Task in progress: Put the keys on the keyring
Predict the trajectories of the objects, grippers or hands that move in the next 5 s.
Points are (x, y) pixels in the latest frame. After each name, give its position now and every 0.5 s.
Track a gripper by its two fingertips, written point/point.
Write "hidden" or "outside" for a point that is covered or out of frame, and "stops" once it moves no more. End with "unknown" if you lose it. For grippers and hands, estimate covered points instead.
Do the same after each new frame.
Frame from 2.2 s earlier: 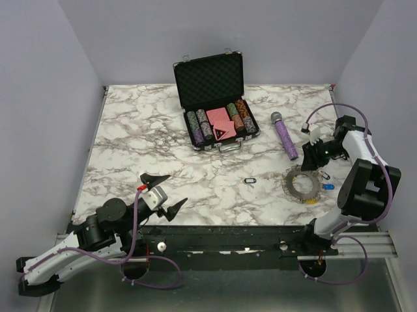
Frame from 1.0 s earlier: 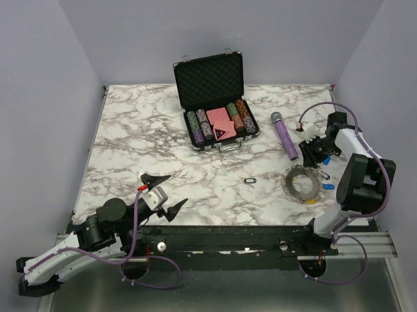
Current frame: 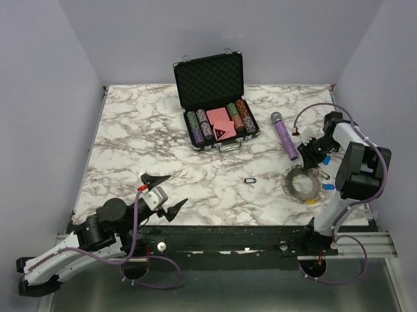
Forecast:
large metal keyring with tagged keys: (302, 184) (302, 184) (302, 184) (301, 183) (297, 180) (293, 182) (290, 186) (288, 189) stops
robot's right gripper: (305, 169)/(309, 165) (307, 168)/(309, 167) (308, 168)/(309, 167) (308, 168)/(309, 167) (308, 166)/(308, 166) (306, 168)/(306, 168) (301, 177)/(301, 177) (291, 178)/(293, 174) (266, 178)/(267, 175) (271, 175)/(273, 172) (276, 173)/(278, 170)

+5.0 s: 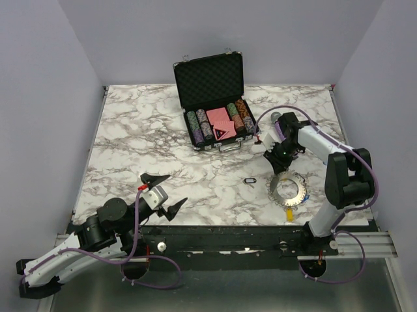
large metal keyring with tagged keys: (287, 190) (287, 190) (287, 190) (287, 190) (286, 190) (284, 189) (277, 186) (266, 178) (264, 169) (249, 172) (233, 187)
robot's left gripper: (171, 176)/(187, 197) (171, 176)/(187, 197) (171, 176)/(187, 197) (171, 176)/(187, 197) (171, 176)/(187, 197) (171, 176)/(187, 197) (170, 176)/(186, 197) (169, 175)/(185, 196) (170, 176)/(186, 197) (174, 175)/(190, 196) (189, 176)/(200, 196)
robot's right gripper: (276, 173)/(278, 170) (278, 175)/(279, 171) (278, 175)/(279, 173) (278, 174)/(278, 174) (277, 173)/(277, 173) (275, 172)/(275, 172) (272, 171)/(272, 171) (272, 165)/(272, 165) (273, 152)/(273, 152) (262, 147)/(262, 147) (230, 180)/(230, 180)

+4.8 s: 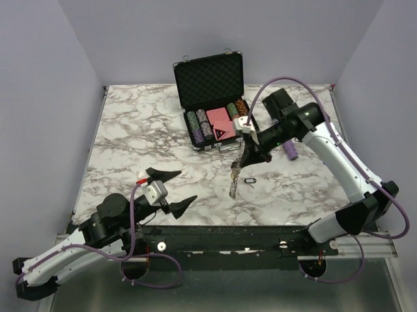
large metal keyring with tagged keys: (235, 178) (231, 198) (222, 198) (226, 198) (219, 199) (211, 199) (200, 198) (196, 197) stops
robot's left gripper: (182, 173)/(197, 195) (200, 177)/(208, 195) (213, 186)/(217, 194) (216, 187)/(218, 192) (208, 181)/(212, 188) (185, 176)/(194, 184) (168, 183)/(177, 187) (168, 185)/(178, 189) (159, 170)/(176, 177) (149, 158)/(168, 161) (144, 157)/(165, 160)
robot's right gripper: (240, 165)/(240, 165) (224, 186)/(224, 186) (220, 185)/(220, 185) (219, 186)/(219, 186) (217, 187)/(217, 187) (204, 192)/(204, 192) (186, 187)/(186, 187) (188, 186)/(189, 180) (211, 212)/(206, 205) (199, 224)/(193, 218) (190, 219)/(185, 211)

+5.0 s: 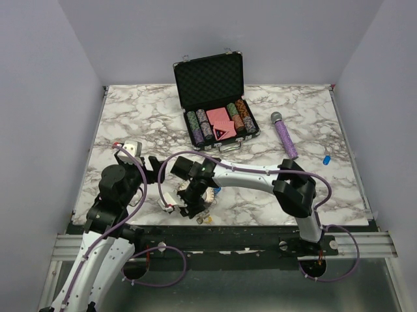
robot's left gripper: (144, 157)/(166, 160) (139, 158)/(162, 160) (139, 158)/(161, 160) (138, 158)/(161, 160) (137, 158)/(160, 160) (135, 161)/(157, 159) (124, 158)/(146, 153) (123, 148)/(145, 144) (124, 141)/(146, 138) stops
robot's right gripper: (190, 219)/(185, 211) (195, 219)/(188, 211) (197, 220)/(190, 213) (198, 221)/(191, 213) (198, 219)/(192, 211) (198, 202)/(192, 192) (211, 175)/(209, 163) (220, 167)/(219, 153) (221, 167)/(220, 154) (225, 165)/(225, 152) (226, 165)/(225, 153)

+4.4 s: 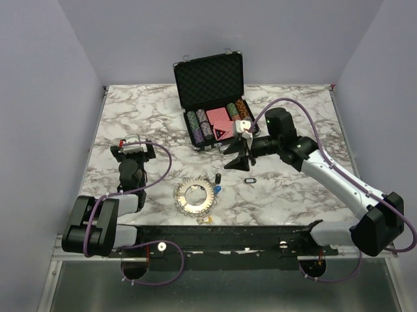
robot's left gripper: (124, 141)/(146, 138) (124, 141)/(146, 138) (124, 141)/(146, 138) (124, 141)/(146, 138) (124, 141)/(145, 138) (123, 141)/(146, 138) (109, 123)/(136, 120) (119, 150)/(144, 150) (118, 158)/(142, 153) (111, 161)/(136, 155) (111, 161)/(136, 155)
robot's right gripper: (225, 166)/(224, 153) (226, 165)/(225, 152) (226, 167)/(225, 155) (226, 168)/(225, 155) (226, 169)/(225, 157) (226, 170)/(224, 157) (224, 176)/(221, 164) (199, 212)/(192, 203) (187, 214)/(181, 206) (185, 215)/(180, 209) (182, 213)/(177, 207)

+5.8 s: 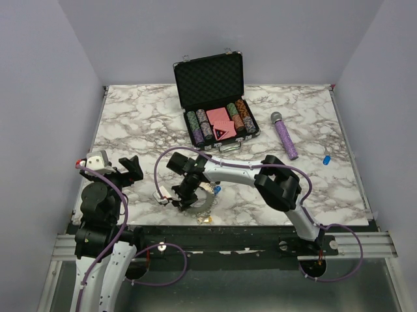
large metal keyring with tagged keys: (197, 197) (197, 198) (199, 194) (200, 188) (201, 186) stops
robot's left gripper: (111, 161)/(135, 155) (112, 161)/(136, 156) (132, 163)/(153, 161) (162, 171)/(173, 171) (187, 184)/(191, 187) (189, 180)/(193, 183) (190, 178)/(194, 182) (195, 180)/(199, 184) (190, 174)/(199, 179) (190, 170)/(196, 174) (194, 169)/(199, 173)
robot's right gripper: (181, 211)/(180, 211) (181, 209)/(181, 209) (182, 194)/(182, 194) (190, 185)/(190, 185) (195, 177)/(195, 177) (196, 178)/(196, 178) (197, 172)/(197, 172) stops

